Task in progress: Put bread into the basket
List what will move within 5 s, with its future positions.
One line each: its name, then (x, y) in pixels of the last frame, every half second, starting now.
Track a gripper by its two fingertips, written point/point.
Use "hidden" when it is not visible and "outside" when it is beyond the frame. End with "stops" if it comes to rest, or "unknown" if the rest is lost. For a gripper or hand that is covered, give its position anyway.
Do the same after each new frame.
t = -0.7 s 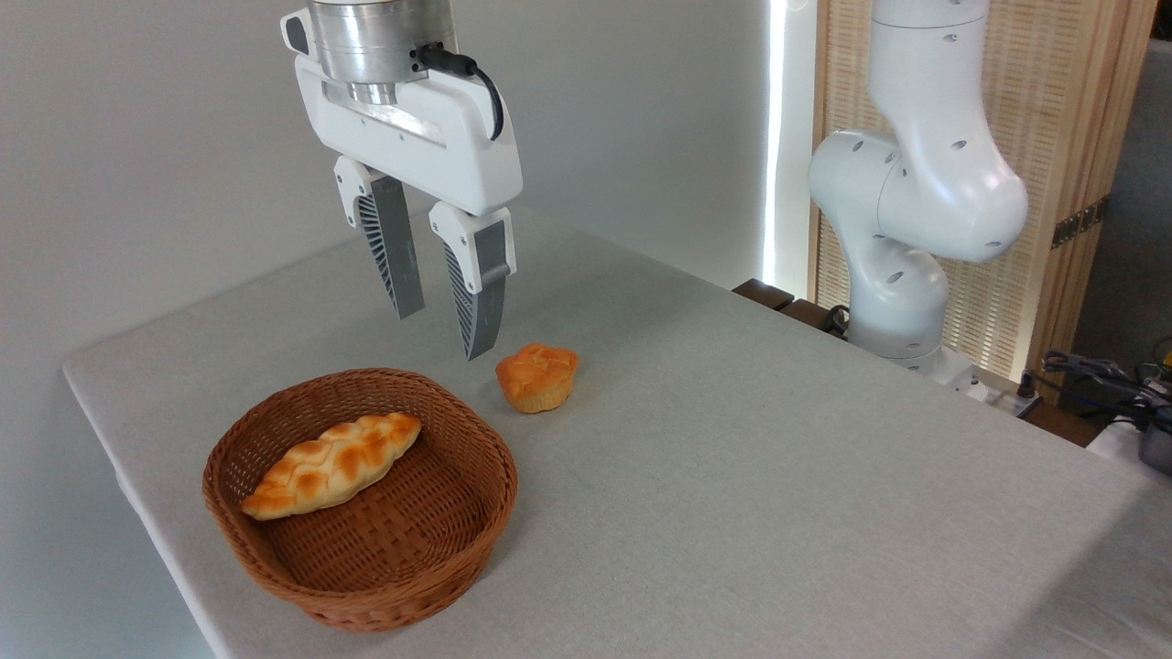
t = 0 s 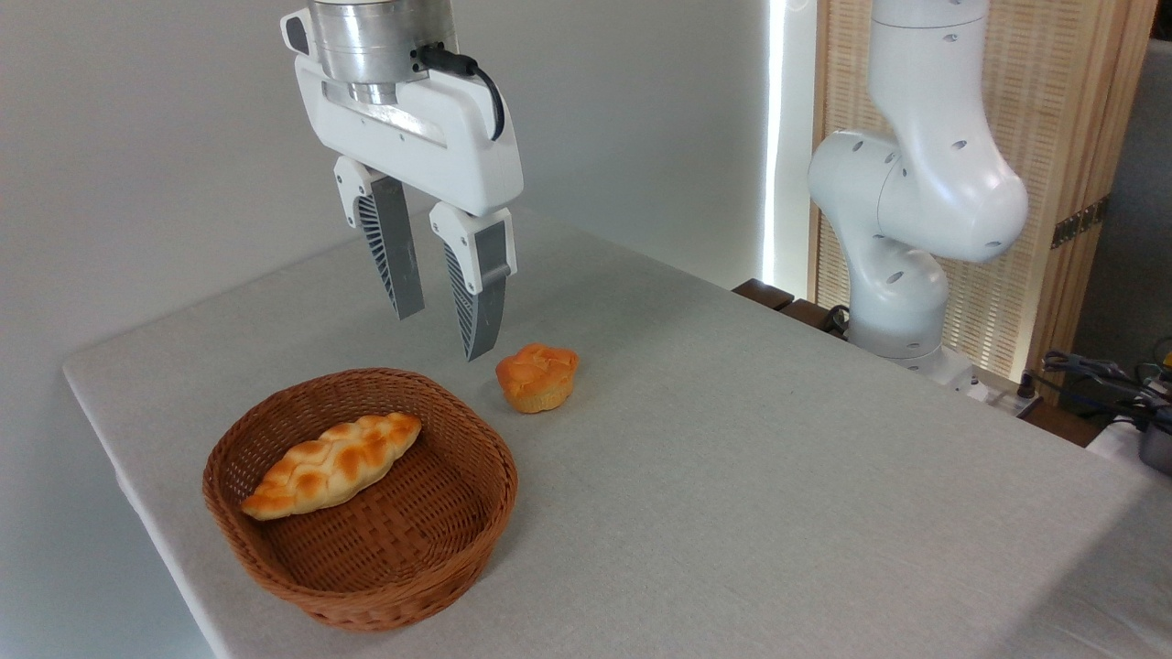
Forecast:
round orange bread roll: (538, 377) (538, 377) (538, 377) (538, 377) (538, 377) (538, 377) (540, 374) (542, 370) (540, 352) (471, 365) (409, 458)
white gripper with gray fingers: (410, 313)/(480, 355) (434, 309)/(500, 349) (458, 305)/(519, 342) (501, 308)/(558, 345) (520, 325)/(569, 364) (515, 343)/(555, 380) (519, 351)/(552, 381) (527, 353)/(549, 372) (528, 341)/(544, 351) (456, 348)/(476, 361) (396, 441)/(416, 455)

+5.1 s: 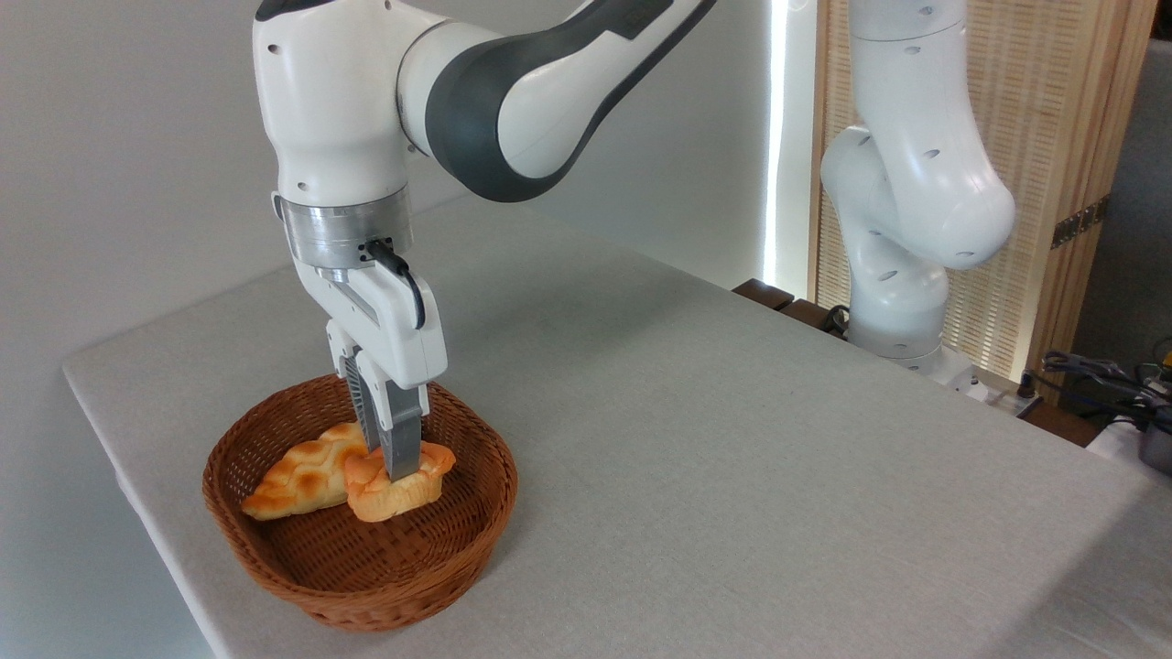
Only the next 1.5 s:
round orange bread roll: (397, 480) (396, 527) (396, 536) (396, 536)
white gripper with gray fingers: (385, 463)/(405, 478) (372, 443)/(414, 490) (382, 365)/(433, 415) (399, 292)/(458, 338)

